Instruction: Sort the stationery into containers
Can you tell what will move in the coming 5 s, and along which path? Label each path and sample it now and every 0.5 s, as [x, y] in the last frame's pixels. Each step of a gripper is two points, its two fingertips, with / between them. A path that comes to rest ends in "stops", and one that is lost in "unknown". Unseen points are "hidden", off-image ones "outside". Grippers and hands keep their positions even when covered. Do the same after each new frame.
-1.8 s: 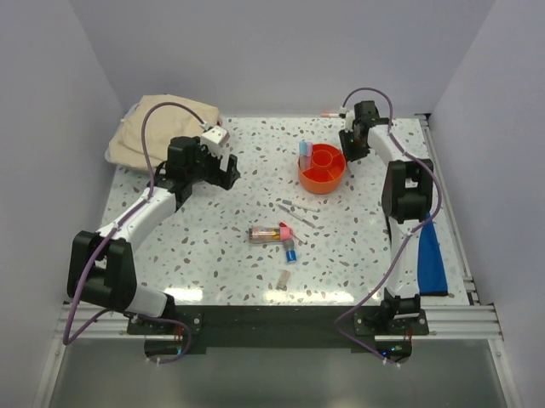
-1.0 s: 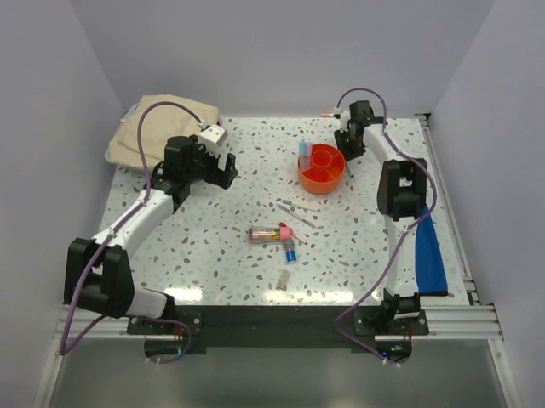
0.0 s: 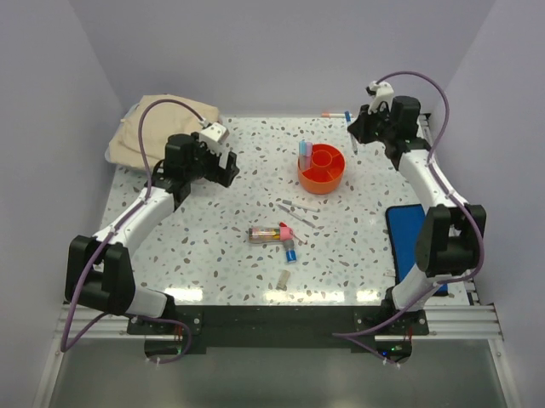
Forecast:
blue-capped white pen: [351, 133] [330, 131] [318, 131] [316, 137] [316, 145] [316, 149] hidden hidden [316, 149] [316, 149] hidden
grey-capped white marker: [301, 206] [301, 206] [301, 206] [301, 206] [301, 206] [301, 206] [301, 206] [301, 206] [301, 206] [299, 206] [293, 168]
robot's left gripper: [216, 156]/[239, 170] [215, 160]/[238, 174] [214, 160]/[237, 175] [214, 160]/[237, 175] [214, 160]/[237, 175] [209, 163]/[233, 177] [194, 172]/[221, 184] [189, 172]/[216, 182] [188, 172]/[215, 182] [190, 174]/[216, 184] [195, 172]/[220, 182]
robot's right gripper: [349, 129]/[349, 128] [324, 136]/[325, 136] [321, 122]/[321, 122] [313, 132]/[313, 132] [315, 136]/[322, 132] [296, 168]/[300, 160] [295, 203]/[298, 195] [297, 207]/[300, 199] [296, 207]/[298, 200] [295, 205]/[295, 204] [289, 167]/[289, 166]

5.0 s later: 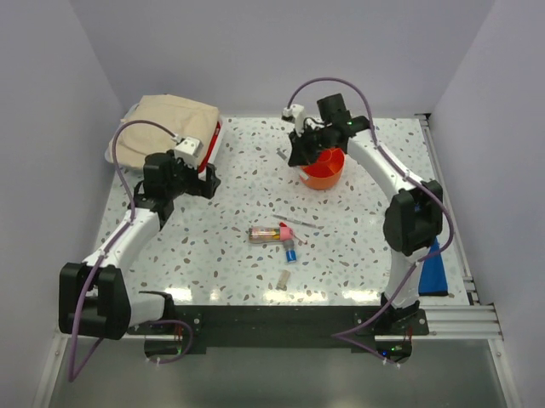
grey-capped white marker: [293, 165] [322, 136] [321, 135] [318, 141] stops
robot's left gripper: [195, 171]/[220, 180] [196, 165]/[221, 174] [196, 164]/[221, 175] [197, 165]/[222, 175] [198, 161]/[223, 172] [199, 169]/[224, 180] [201, 183]/[224, 196] [196, 176]/[220, 191] [177, 170]/[205, 184] [174, 171]/[202, 184] [168, 177]/[196, 186]
robot's right gripper: [290, 163]/[290, 162] [322, 127]/[323, 127] [318, 124]/[319, 124] [318, 131]/[321, 129] [323, 133]/[329, 126] [297, 219]/[299, 211] [296, 234]/[297, 226] [302, 234]/[294, 223] [313, 251]/[301, 246] [303, 262]/[291, 258] [296, 259]/[284, 255]

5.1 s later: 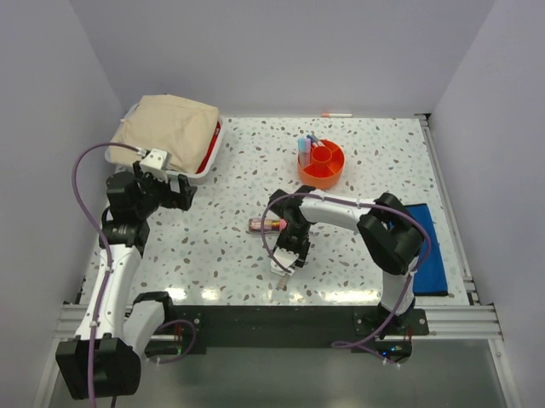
blue and grey glue stick: hidden hidden [278, 248] [272, 255] [269, 266] hidden hidden hidden [318, 158] stops
robot's left gripper: [168, 178]/[196, 187] [168, 180]/[196, 188] [213, 188]/[227, 209] [274, 239]/[268, 261] [274, 249]/[266, 267] [267, 268]/[261, 283] [278, 269]/[275, 279] [281, 228]/[279, 236] [316, 161]/[318, 169] [326, 150]/[328, 157] [322, 156]/[324, 162]
robot's right gripper: [294, 259]/[283, 255] [286, 247]/[273, 241] [282, 225]/[281, 212] [329, 178]/[338, 173] [356, 176]/[366, 173] [364, 174]/[374, 171] [364, 176]/[374, 173] [368, 162]/[378, 159] stops

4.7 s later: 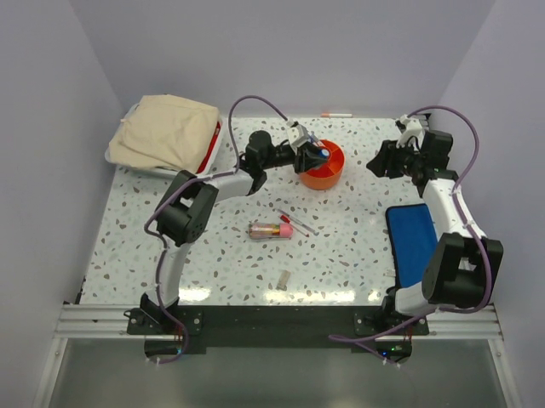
blue and grey glue stick: [320, 154] [317, 156] [314, 164] [313, 172] stops
beige eraser: [284, 280] [284, 280] [284, 280] [284, 280] [284, 280] [284, 280] [284, 280] [285, 282] hidden hidden [317, 157]
robot's left gripper: [325, 152]/[327, 159] [320, 156]/[323, 162] [319, 155]/[322, 163] [309, 152]/[313, 163] [270, 197]/[270, 212] [263, 248]/[269, 260] [279, 262]/[288, 272] [287, 274]/[294, 282] [290, 287]/[293, 292] [296, 255]/[296, 256] [322, 156]/[322, 157]

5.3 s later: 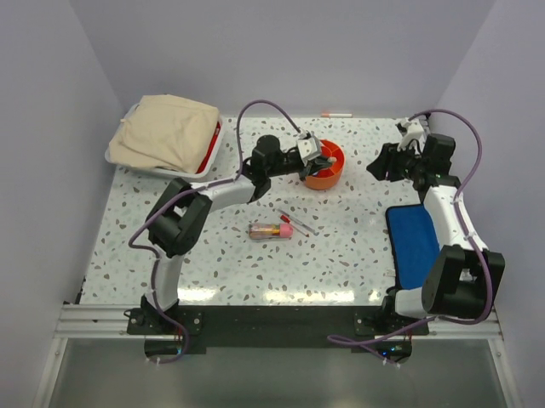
thin grey-purple pen: [298, 222] [298, 222] [298, 222] [298, 222] [298, 222] [298, 222] [298, 222] [298, 221] [298, 210] [299, 158] [323, 134]
beige eraser: [327, 161] [327, 160] [322, 155] [323, 170] [319, 173] hidden hidden hidden hidden [319, 173] [319, 173]
robot's left gripper: [331, 161]/[331, 162] [332, 161]/[332, 162] [326, 155]/[327, 157] [323, 153]/[326, 161] [301, 131]/[309, 148] [229, 171]/[246, 186] [207, 169]/[227, 182] [205, 171]/[224, 183] [205, 172]/[224, 184] [213, 167]/[231, 180] [223, 145]/[246, 164]
robot's right gripper: [368, 167]/[379, 165] [368, 165]/[379, 162] [368, 164]/[379, 161] [367, 164]/[377, 162] [335, 174]/[343, 168] [297, 208]/[301, 203] [285, 213]/[290, 207] [287, 215]/[291, 210] [286, 212]/[288, 210] [297, 133]/[299, 132] [318, 122]/[320, 121]

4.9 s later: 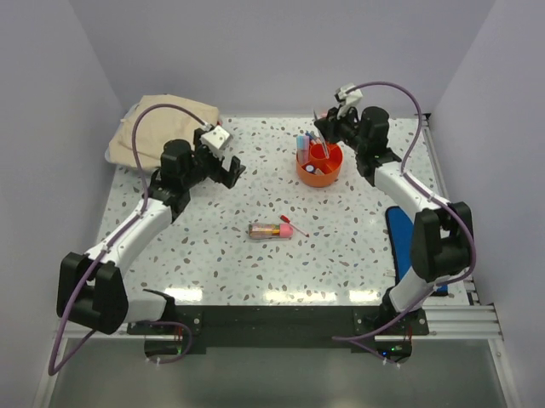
thin grey-purple pen: [321, 134] [337, 128] [337, 148] stops
red-capped white pen: [295, 226] [295, 226] [295, 226] [295, 226] [295, 226] [295, 226] [295, 226] [298, 214] [314, 161] [327, 144] [333, 145]
robot's left gripper: [222, 148]/[245, 166] [222, 145]/[245, 162] [224, 137]/[247, 154] [223, 134]/[246, 151] [200, 143]/[227, 159] [191, 152]/[219, 167] [191, 154]/[219, 169] [192, 155]/[219, 170] [205, 147]/[230, 163] [216, 135]/[239, 152] [211, 135]/[235, 152]
robot's right gripper: [316, 121]/[318, 120] [333, 118]/[335, 118] [328, 127]/[335, 125] [341, 113]/[352, 109] [297, 219]/[300, 213] [286, 215]/[288, 210] [280, 219]/[284, 212] [281, 215]/[281, 214] [295, 153]/[295, 152] [322, 125]/[323, 125] [326, 123]/[327, 122]

